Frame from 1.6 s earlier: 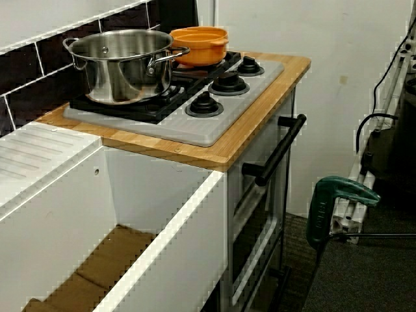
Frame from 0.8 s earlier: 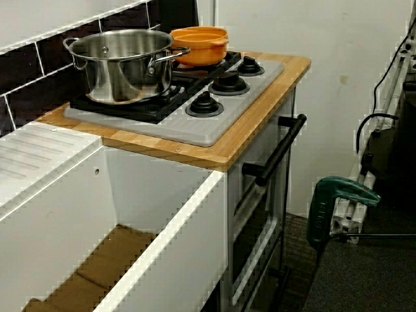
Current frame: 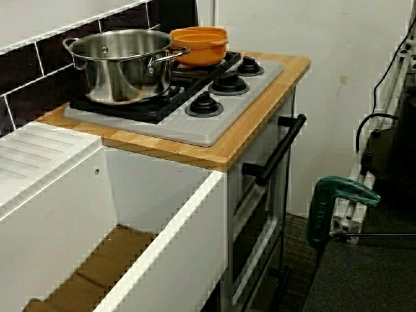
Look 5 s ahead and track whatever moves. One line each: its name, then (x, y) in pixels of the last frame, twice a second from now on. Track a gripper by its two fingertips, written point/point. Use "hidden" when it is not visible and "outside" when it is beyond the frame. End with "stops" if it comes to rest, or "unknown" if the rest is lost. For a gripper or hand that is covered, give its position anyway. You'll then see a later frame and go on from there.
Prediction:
orange pot: (199, 47) (199, 47) (199, 47) (199, 47) (199, 47) (199, 47) (199, 47) (201, 48) (202, 49) (208, 50) (213, 50)
black robot gripper: outside outside outside outside outside outside (181, 27)/(205, 21) (182, 42)/(205, 34) (184, 56)/(205, 47) (189, 56)/(203, 49) (195, 55)/(202, 51)

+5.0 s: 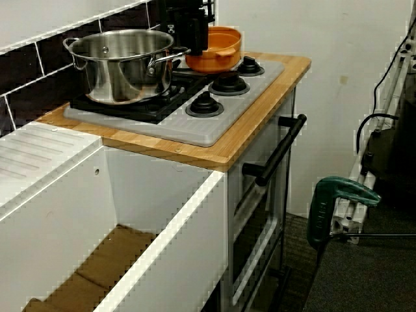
orange pot: (213, 50) (209, 29) (204, 8) (201, 9) (199, 23) (197, 37) (196, 46) stops
black robot gripper: (195, 55)/(202, 51) outside outside outside outside outside (170, 38)/(179, 36) outside outside outside outside

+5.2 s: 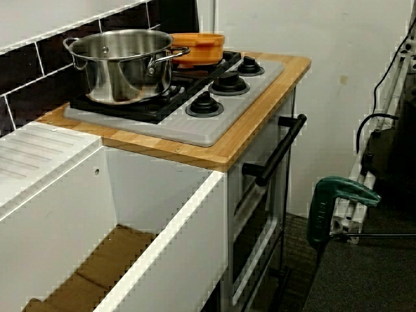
black robot gripper: outside outside (223, 6)/(246, 5) (216, 1)/(240, 1) outside outside (213, 3)/(246, 8) (210, 20)/(244, 23) (209, 32)/(241, 35) (211, 40)/(238, 43) (215, 43)/(236, 45)

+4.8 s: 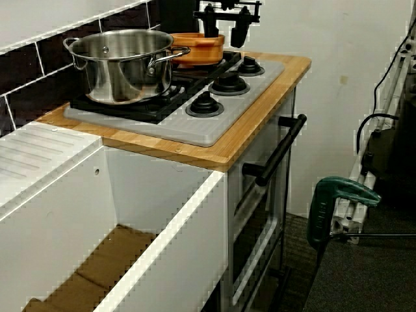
orange pot: (196, 49) (198, 44) (198, 27) (197, 1) (196, 4) (195, 12) (195, 22) (196, 32) (194, 37) (193, 42) (192, 43)
black robot gripper: (213, 45)/(236, 47) (219, 39)/(235, 41) (224, 36)/(235, 37) outside outside outside outside (212, 36)/(219, 39) (207, 33)/(224, 38) (201, 29)/(230, 37) (203, 30)/(235, 36)

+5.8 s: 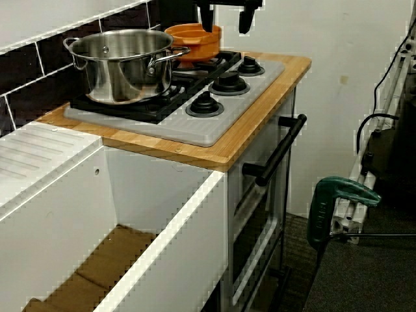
orange pot: (192, 43) (195, 41) (197, 39) (197, 38) (196, 38) (195, 38) (196, 38) (196, 38) (197, 33) (196, 19) (195, 5)
black robot gripper: (208, 32)/(243, 34) (207, 38)/(242, 39) (206, 43)/(241, 44) (202, 38)/(236, 38) (196, 26)/(230, 26) (201, 21)/(234, 21) (208, 28)/(235, 28) (213, 37)/(233, 38) (216, 42)/(232, 44) outside outside

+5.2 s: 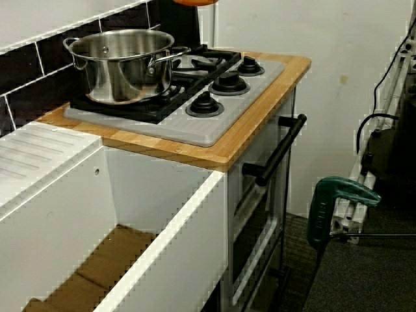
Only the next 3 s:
orange pot: (194, 0) (193, 10) (191, 19) (190, 29) (194, 37) (200, 44) (203, 49)
black robot gripper: outside outside outside (212, 36)/(222, 40) (211, 35)/(229, 37) (209, 34)/(238, 35) (208, 33)/(243, 33)

